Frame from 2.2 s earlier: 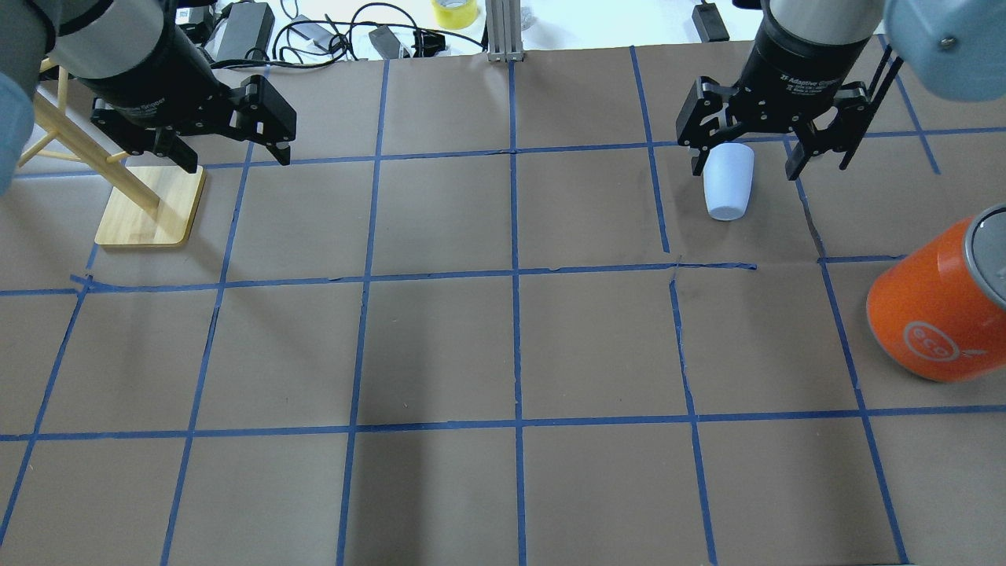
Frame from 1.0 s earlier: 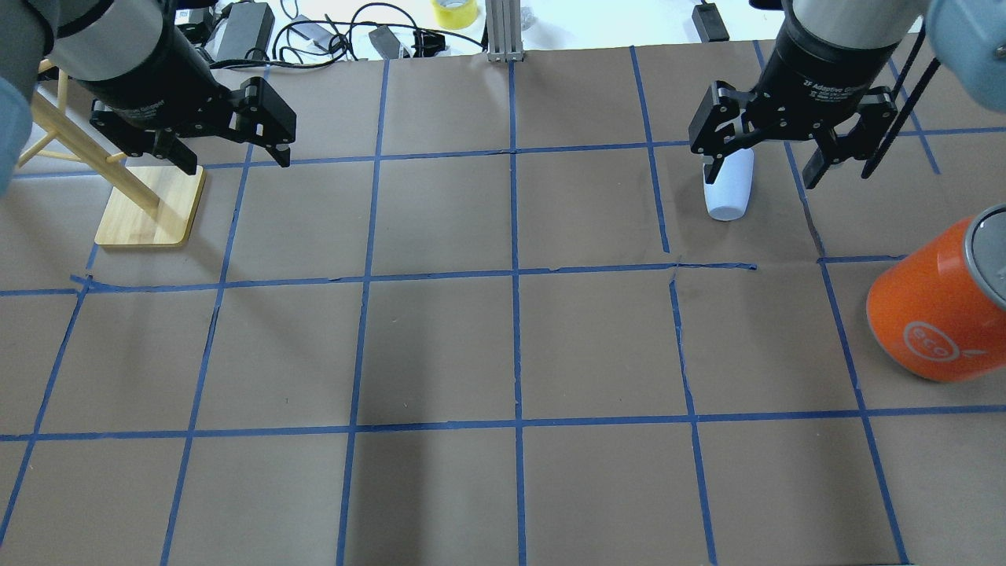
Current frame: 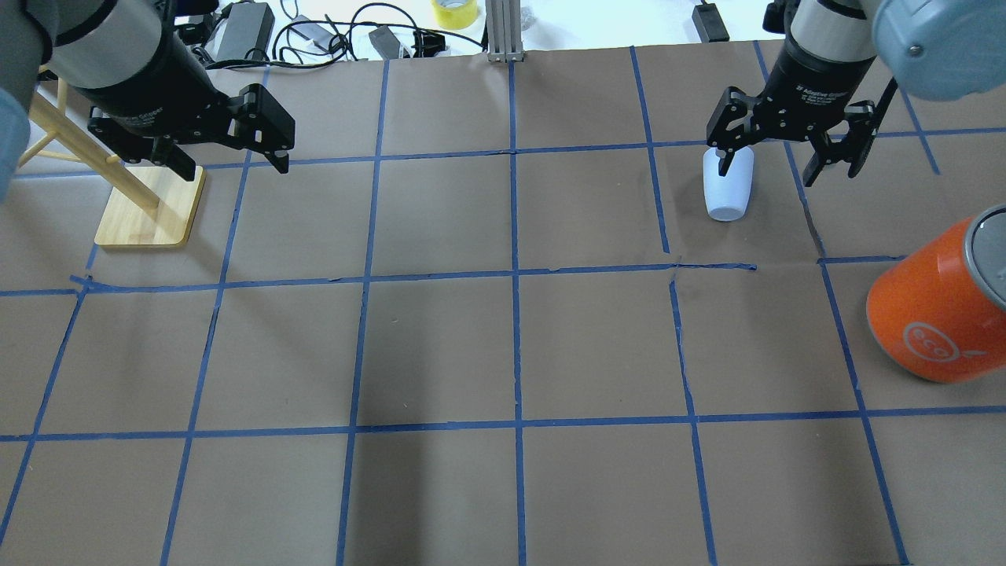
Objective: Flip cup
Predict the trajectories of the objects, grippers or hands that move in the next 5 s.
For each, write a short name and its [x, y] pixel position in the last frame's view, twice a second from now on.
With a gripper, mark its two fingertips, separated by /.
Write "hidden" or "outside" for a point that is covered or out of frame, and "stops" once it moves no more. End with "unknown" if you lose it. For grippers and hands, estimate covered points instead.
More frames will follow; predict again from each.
pale blue cup: [728, 181] [728, 181] [728, 181] [728, 181] [731, 184] [728, 173] [720, 149] hidden hidden hidden [456, 225]
robot's right gripper: [724, 165]/[798, 176] [725, 161]/[790, 171] [719, 175]/[777, 183] [710, 180]/[765, 189] [705, 183]/[759, 192] [709, 173]/[754, 181] [680, 145]/[726, 147] [591, 159]/[631, 139] [519, 180]/[539, 140] [482, 214]/[488, 170] [461, 240]/[464, 197]

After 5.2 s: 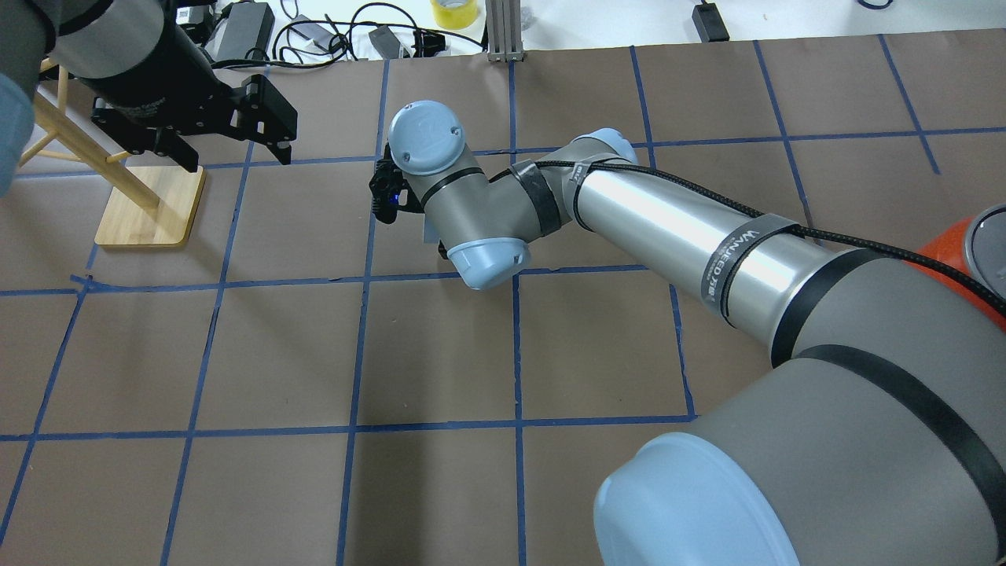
pale blue cup: [456, 225] [449, 238] [446, 241] [446, 233] [446, 235] [446, 243] [446, 241] [446, 241] [451, 238] [456, 235] [438, 219]
robot's left gripper: [201, 162]/[286, 154] [202, 164]/[287, 156] [201, 163]/[286, 155] [197, 161]/[282, 153] [205, 160]/[288, 152] [285, 168]/[351, 156] [359, 194]/[410, 179] [392, 216]/[437, 198] [417, 230]/[457, 207] [452, 221]/[471, 204] [458, 189]/[460, 188]
robot's right gripper: [458, 244]/[461, 201] [452, 259]/[454, 217] [451, 260]/[453, 212] [461, 222]/[471, 169] [565, 143]/[610, 104] [676, 105]/[739, 99] [693, 95]/[762, 98] [697, 111]/[768, 114] [704, 132]/[778, 135] [715, 142]/[794, 146] [705, 150]/[789, 159]

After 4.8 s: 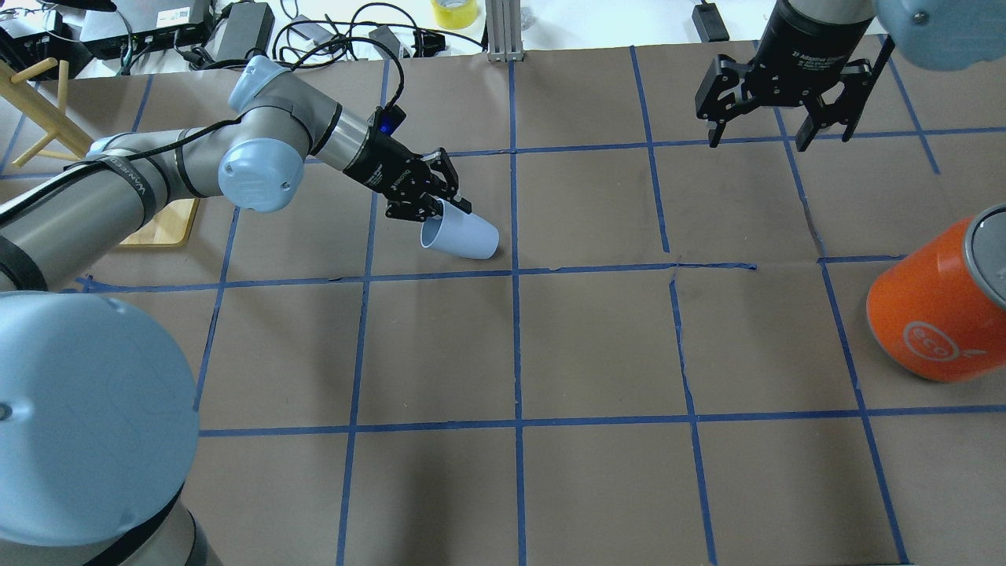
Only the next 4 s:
pale blue cup: [459, 233] [398, 194] [338, 156] [303, 160] [295, 173] [301, 180] stops
robot's left gripper: [462, 202]/[464, 201] [424, 160]/[426, 159] [354, 133]/[356, 133] [315, 152]/[317, 152] [306, 164]/[308, 164] [295, 166]/[320, 168] [285, 125]/[345, 132] [273, 118]/[346, 126] [282, 162]/[360, 165]

